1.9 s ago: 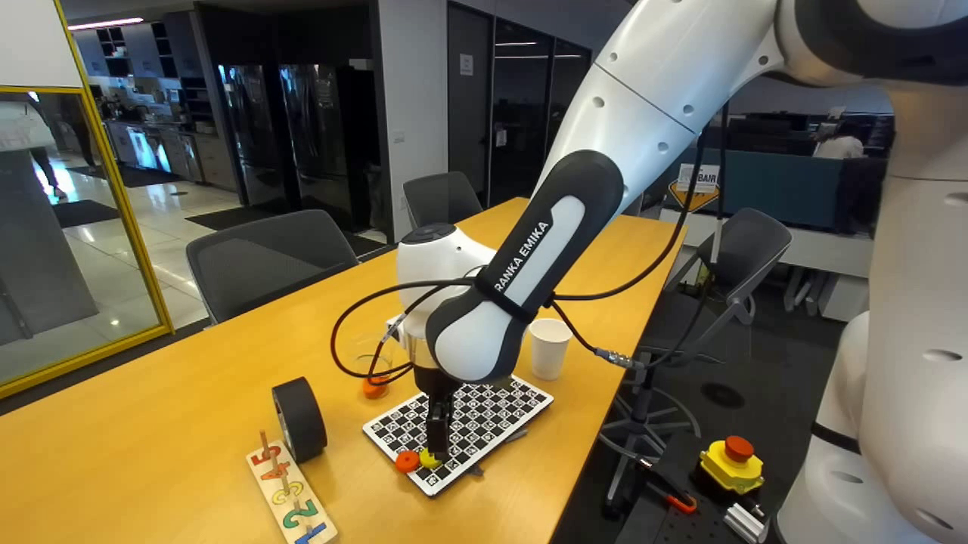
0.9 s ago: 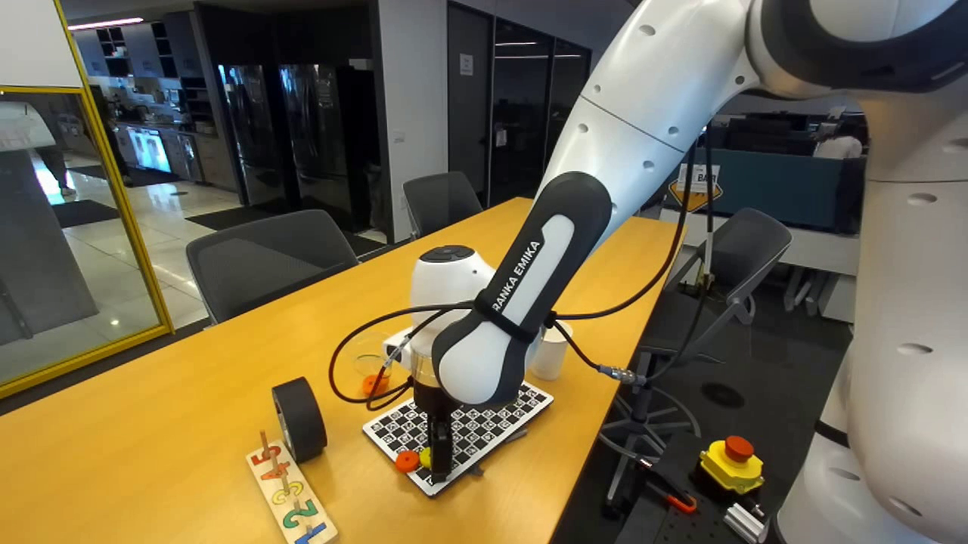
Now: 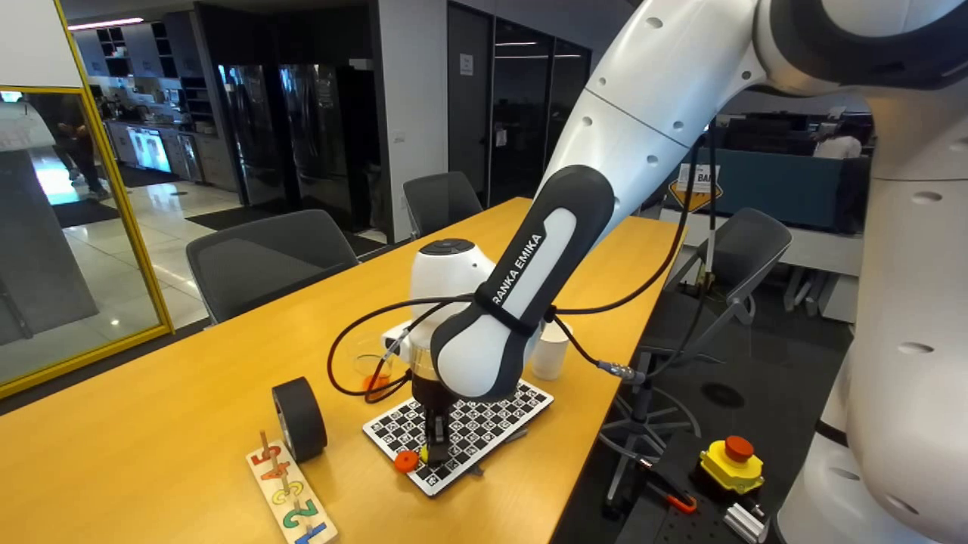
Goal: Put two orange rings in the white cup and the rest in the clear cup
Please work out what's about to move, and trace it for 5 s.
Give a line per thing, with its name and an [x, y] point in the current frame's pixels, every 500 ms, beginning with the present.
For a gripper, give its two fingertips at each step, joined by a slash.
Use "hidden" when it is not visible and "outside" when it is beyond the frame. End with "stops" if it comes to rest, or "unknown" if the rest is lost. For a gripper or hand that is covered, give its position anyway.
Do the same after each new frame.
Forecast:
yellow ring: [433, 450] [461, 397] [490, 343] [523, 326] [535, 322] hidden hidden hidden hidden hidden hidden
gripper: [431, 444]/[433, 464] [451, 396]/[451, 413] [491, 338]/[486, 352] [525, 322]/[518, 333] [538, 320]/[529, 329] [548, 321]/[537, 329] [555, 318]/[533, 333] [525, 322]/[504, 344] [477, 358]/[462, 391] [448, 404]/[438, 445] [426, 425]/[416, 468]

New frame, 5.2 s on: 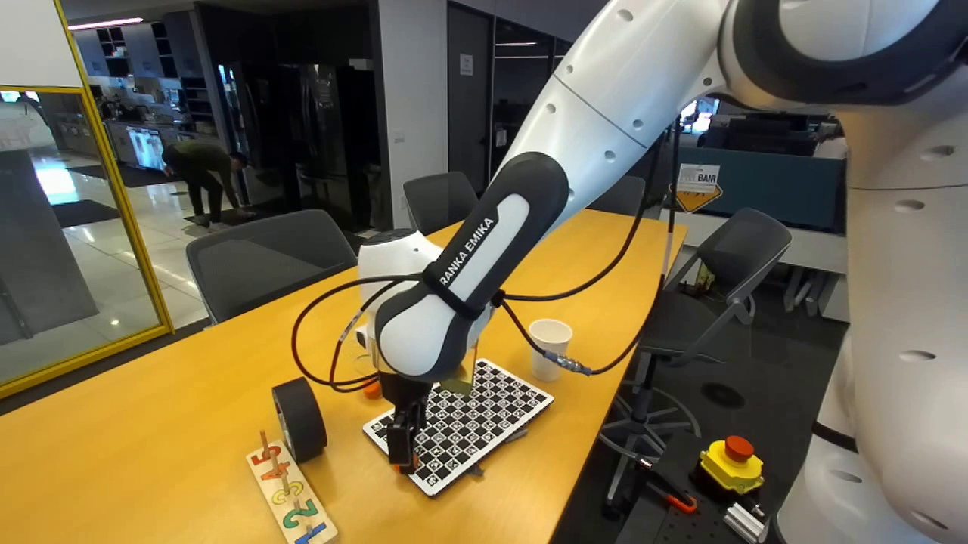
orange ring: [407, 461] [407, 461] [407, 456] [405, 448] [403, 411] [395, 352] [379, 343] [371, 350] [375, 369] stops
gripper: [420, 428]/[409, 470] [412, 435]/[400, 476] [407, 441]/[399, 469] [404, 442]/[398, 461] [402, 402]/[395, 419] [394, 345]/[387, 359] [377, 333]/[369, 346] [369, 336]/[361, 348] [377, 329]/[361, 349] [411, 310]/[389, 333] [476, 303]/[454, 327]

